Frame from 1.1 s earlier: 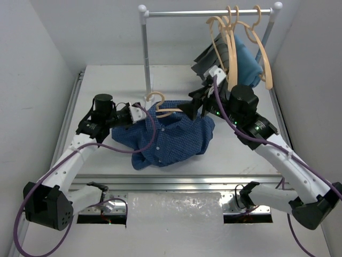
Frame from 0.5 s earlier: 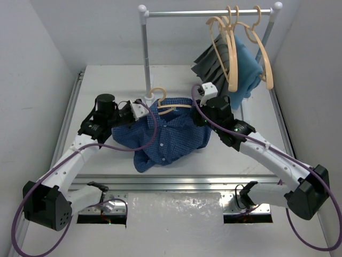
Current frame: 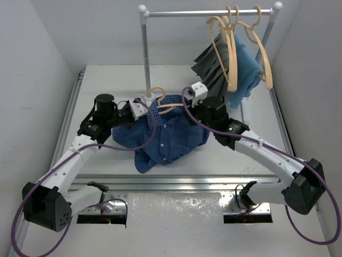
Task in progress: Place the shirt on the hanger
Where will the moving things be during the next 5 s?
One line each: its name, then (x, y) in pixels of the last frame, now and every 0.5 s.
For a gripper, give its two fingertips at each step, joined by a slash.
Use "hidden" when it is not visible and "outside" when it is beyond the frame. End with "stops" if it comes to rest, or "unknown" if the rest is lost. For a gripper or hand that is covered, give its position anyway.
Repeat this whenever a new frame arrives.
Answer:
blue checked shirt: (162, 132) (161, 132) (166, 135) (167, 140) (168, 141) (173, 137) (191, 113) (192, 97) (190, 94) (195, 84) (195, 83)
beige plastic hanger: (162, 106) (162, 105) (166, 112) (167, 120) (168, 119) (175, 111) (198, 83) (203, 60) (203, 50) (207, 35) (204, 33)
robot's left gripper: (147, 114)/(147, 114) (148, 113)/(148, 114) (151, 117)/(151, 118) (152, 122)/(152, 123) (153, 121)/(153, 122) (140, 88)/(151, 107) (134, 84)/(147, 101) (133, 87)/(147, 104) (133, 88)/(147, 105) stops
robot's right gripper: (183, 111)/(183, 111) (169, 131)/(176, 120) (199, 115)/(213, 100) (194, 131)/(199, 119) (180, 130)/(181, 129) (192, 120)/(193, 119) (214, 98)/(215, 97) (204, 93)/(205, 92) (215, 69)/(217, 68) (222, 48)/(223, 47) (216, 46)/(217, 45)

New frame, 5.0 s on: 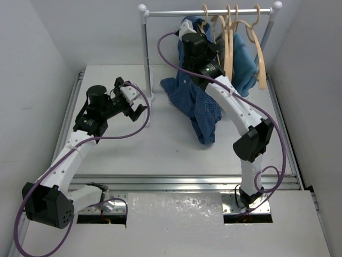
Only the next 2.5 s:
blue checked shirt: (195, 84) (192, 82) (192, 81) (192, 81) (193, 77) (194, 76)
robot's left gripper: (134, 90)/(147, 107) (134, 90)/(147, 107) (135, 90)/(147, 107) (134, 91)/(147, 108) (128, 111)/(141, 124) (114, 127)/(130, 137)
robot's right gripper: (216, 46)/(217, 45) (213, 53)/(214, 52) (203, 68)/(218, 59) (196, 77)/(219, 65) (186, 151)/(198, 137) (196, 154)/(211, 149)

